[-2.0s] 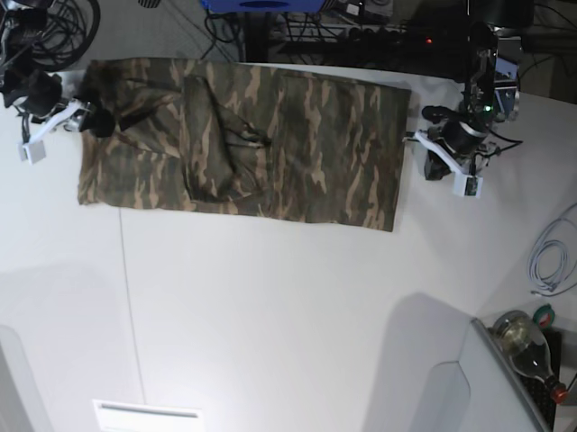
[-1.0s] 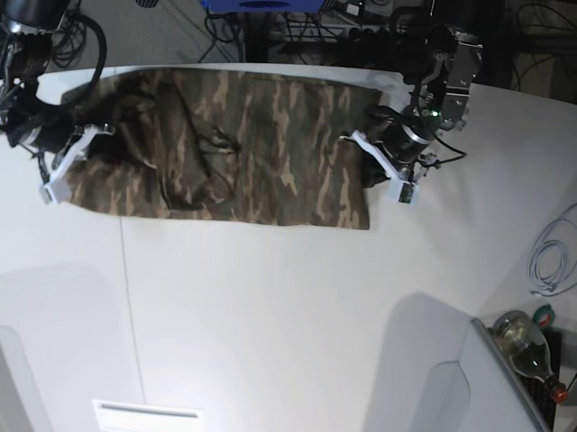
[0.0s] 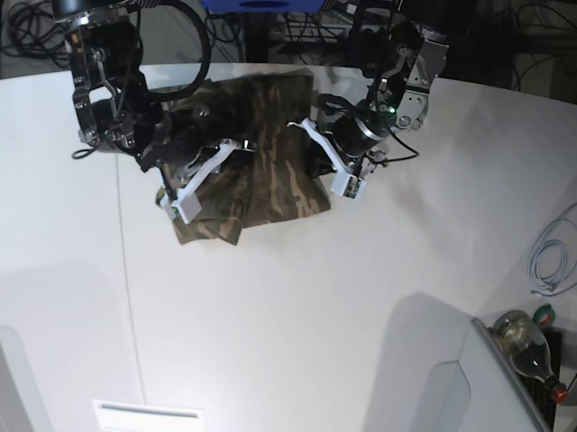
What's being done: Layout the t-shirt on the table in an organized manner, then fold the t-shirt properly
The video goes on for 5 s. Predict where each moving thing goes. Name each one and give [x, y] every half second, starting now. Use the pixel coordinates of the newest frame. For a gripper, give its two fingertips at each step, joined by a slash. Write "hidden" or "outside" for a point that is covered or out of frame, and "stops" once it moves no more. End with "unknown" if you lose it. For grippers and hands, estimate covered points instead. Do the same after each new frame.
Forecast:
camouflage t-shirt: [243, 154] [247, 151] [247, 151] [246, 152] [247, 150] [249, 146] [250, 145] [252, 146] [255, 148] [257, 151] [259, 154]
robot's left gripper: [306, 170]/[306, 170] [307, 169]/[307, 169] [370, 161]/[370, 161] [460, 134]/[460, 134] [470, 129]/[470, 129] [482, 105]/[482, 105] [500, 108]/[500, 108] [498, 108]/[498, 108] [499, 107]/[499, 107] [499, 106]/[499, 106] [455, 136]/[455, 136]
robot's right gripper: [241, 168]/[239, 168] [263, 152]/[261, 152] [273, 155]/[247, 154] [304, 151]/[275, 158] [369, 144]/[341, 163] [320, 189]/[300, 201] [365, 194]/[339, 223] [339, 191]/[327, 204] [338, 203]/[337, 205] [344, 220]/[342, 222] [320, 243]/[318, 245]

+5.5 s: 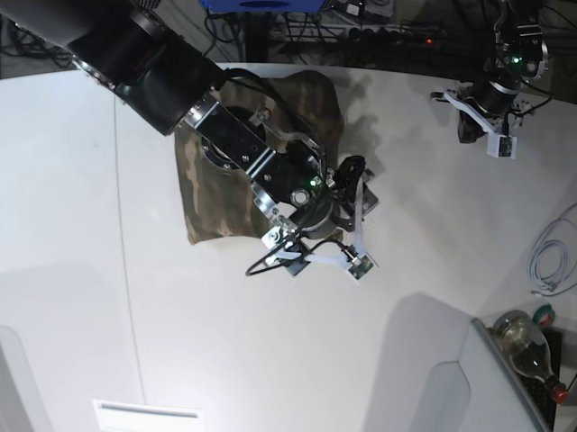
camouflage t-shirt: [261, 158] [259, 158] [258, 158] [259, 161] [263, 168] [267, 175] [251, 163] [252, 161] [252, 161] [248, 149] [248, 149]
robot's left gripper: [461, 138]/[461, 138] [487, 129]/[487, 129] [369, 166]/[320, 145] [313, 177]/[281, 168] [331, 186]/[328, 184] [276, 219]/[276, 214] [242, 205]/[243, 201] [250, 200]/[250, 196] [253, 195]/[253, 190] [252, 218]/[253, 180] [247, 267]/[248, 227]
robot's right gripper: [350, 227]/[314, 255] [333, 147]/[327, 152] [171, 170]/[169, 170] [107, 163]/[105, 163] [74, 159]/[72, 160] [71, 157]/[69, 156] [81, 147]/[78, 147] [81, 146]/[79, 145] [82, 146]/[80, 146] [82, 146]/[80, 146] [104, 146]/[102, 146]

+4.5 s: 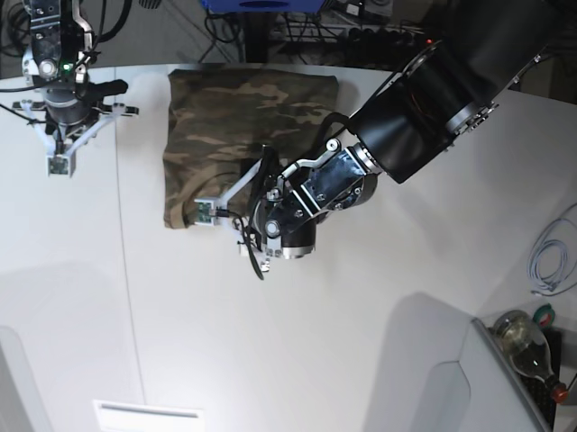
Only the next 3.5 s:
robot's left gripper: [252, 218]/[253, 180] [247, 267]/[248, 227] [270, 135]/[270, 135] [287, 104]/[287, 103] [353, 81]/[353, 81] outside outside [351, 7]/[351, 7]
robot's right gripper: [82, 146]/[80, 146] [104, 146]/[102, 146] [212, 113]/[209, 114] [202, 99]/[200, 100] [158, 36]/[156, 36] outside outside outside

